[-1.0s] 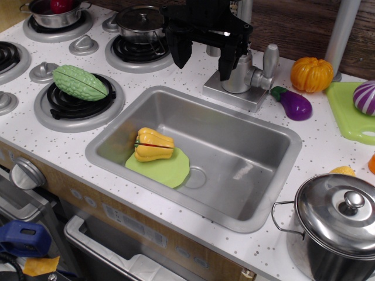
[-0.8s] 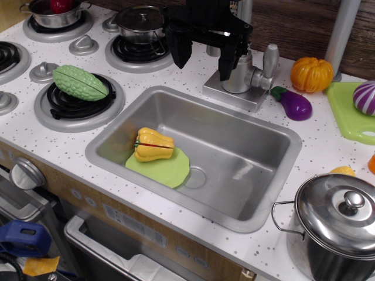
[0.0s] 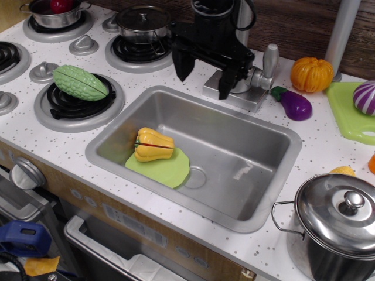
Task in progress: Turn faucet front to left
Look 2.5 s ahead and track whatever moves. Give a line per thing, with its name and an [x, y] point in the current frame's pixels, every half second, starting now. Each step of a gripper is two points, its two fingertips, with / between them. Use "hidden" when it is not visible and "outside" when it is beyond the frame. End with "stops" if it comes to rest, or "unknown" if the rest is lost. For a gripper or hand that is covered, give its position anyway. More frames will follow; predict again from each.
silver faucet spout: [232, 29] [231, 28] [230, 27] [221, 23] [217, 20] [216, 20]
black robot gripper: [182, 81]/[223, 98] [175, 64]/[215, 83] [178, 45]/[216, 65] [163, 48]/[188, 59] [162, 31]/[178, 36] [162, 24]/[177, 29]

